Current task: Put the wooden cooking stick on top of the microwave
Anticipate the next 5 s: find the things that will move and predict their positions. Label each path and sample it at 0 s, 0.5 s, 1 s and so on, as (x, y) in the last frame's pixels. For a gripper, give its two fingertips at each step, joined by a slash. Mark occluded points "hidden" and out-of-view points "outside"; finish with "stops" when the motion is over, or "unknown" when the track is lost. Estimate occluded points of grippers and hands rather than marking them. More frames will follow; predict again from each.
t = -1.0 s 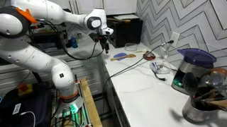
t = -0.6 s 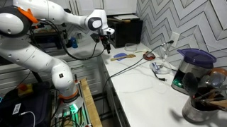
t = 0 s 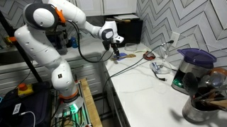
wooden cooking spoon: (124, 57) (124, 57) (124, 57) (124, 57) (124, 57) (126, 54) (126, 32) (125, 17) (127, 16) (124, 17) (122, 16)
gripper: (118, 58)/(116, 54) (121, 57)/(119, 53) (122, 57)/(119, 52) (123, 58)/(121, 55) (123, 58)/(122, 56) (124, 55)/(123, 54) (125, 35)/(124, 33) (124, 20)/(122, 18) (125, 18)/(124, 16) (122, 19)/(121, 17) (121, 16)/(121, 14)

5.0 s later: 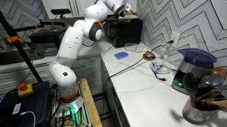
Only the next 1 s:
gripper: (121, 16)/(121, 14) (122, 18)/(120, 13) (119, 8)/(115, 2)

